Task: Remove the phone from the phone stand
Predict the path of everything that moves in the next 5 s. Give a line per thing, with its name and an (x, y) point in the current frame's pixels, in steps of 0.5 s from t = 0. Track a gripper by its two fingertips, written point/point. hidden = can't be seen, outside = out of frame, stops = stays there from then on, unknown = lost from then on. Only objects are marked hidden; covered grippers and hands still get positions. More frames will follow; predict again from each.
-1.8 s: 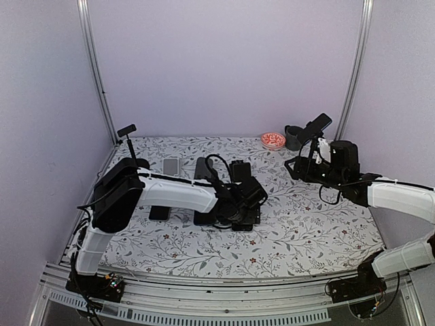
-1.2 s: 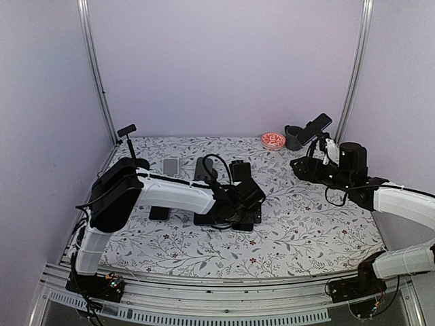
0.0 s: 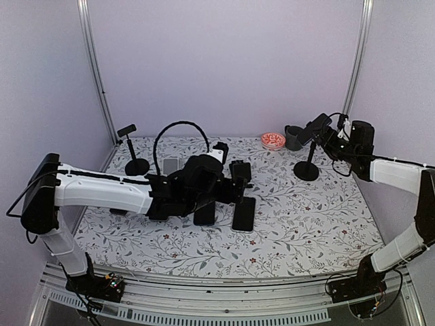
black phone with blue edge: (314, 128) (314, 128) (314, 128) (314, 128) (314, 135) (309, 149) (305, 162) (303, 169) (301, 170) stops
black round-base phone stand: (309, 157) (309, 157) (309, 157) (309, 157) (307, 164) (302, 179) (297, 193) (294, 200) (292, 201) stops
robot's left gripper: (217, 177)/(246, 182) (207, 176)/(235, 180) (203, 173)/(231, 177) (199, 170)/(227, 172) (201, 170)/(229, 174) (225, 162)/(251, 173) (263, 165)/(286, 179) (279, 182)/(301, 196) (285, 183)/(306, 196) (286, 185)/(302, 196) (285, 185)/(301, 195)
robot's right gripper: (311, 131)/(320, 141) (310, 129)/(318, 140) (313, 128)/(319, 137) (314, 130)/(317, 134) (313, 135)/(316, 138) (313, 150)/(315, 153) (305, 168)/(308, 171) (306, 174)/(308, 177) (301, 178)/(303, 181) (302, 169)/(308, 178) (304, 177)/(307, 182)

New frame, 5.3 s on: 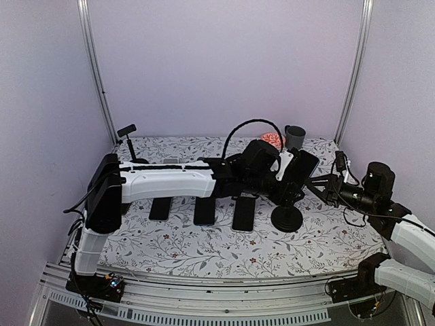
black phone with blue edge: (298, 173) (298, 172) (297, 172) (297, 172) (298, 171) (296, 167) (258, 145) (250, 150) (246, 153) stops
black round-base phone stand: (290, 202) (290, 202) (290, 202) (290, 202) (290, 202) (290, 198) (290, 183) (288, 170) (287, 162) stops
robot's left gripper: (285, 185)/(301, 195) (284, 184)/(300, 194) (283, 185)/(299, 193) (283, 185)/(299, 193) (289, 186)/(302, 195) (287, 182)/(298, 192) (251, 160)/(265, 168) (242, 167)/(257, 174) (239, 169)/(254, 176) (236, 167)/(252, 173) (236, 173)/(253, 179)
robot's right gripper: (306, 181)/(308, 185) (306, 180)/(307, 182) (307, 181)/(308, 183) (307, 182)/(309, 184) (308, 181)/(309, 183) (308, 175)/(309, 177) (302, 156)/(304, 159) (295, 142)/(298, 145) (294, 138)/(297, 141) (293, 127)/(302, 136) (280, 140)/(286, 143)

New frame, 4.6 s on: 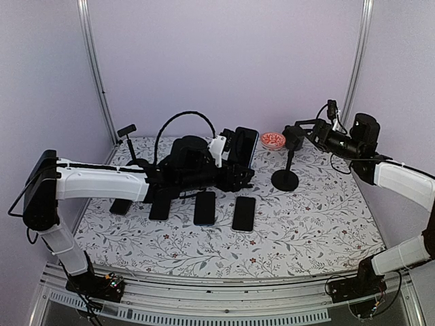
black phone with blue edge: (243, 151) (245, 156) (250, 159) (257, 161) (269, 169) (285, 196) (284, 207) (285, 210) stops
robot's left gripper: (235, 166)/(252, 172) (237, 173)/(254, 178) (243, 174)/(260, 180) (244, 175)/(262, 182) (234, 181)/(255, 194) (225, 184)/(245, 198) (216, 184)/(235, 197) (210, 182)/(229, 194) (208, 181)/(226, 192) (203, 180)/(221, 190) (192, 177)/(212, 181)
robot's right gripper: (295, 125)/(302, 132) (273, 150)/(278, 153) (252, 168)/(258, 170) (254, 169)/(255, 169) (271, 170)/(272, 171) (288, 201)/(289, 201) (287, 207)/(288, 208) (288, 210)/(289, 211) (290, 208)/(292, 210) (292, 204)/(298, 210) (296, 186)/(309, 195)

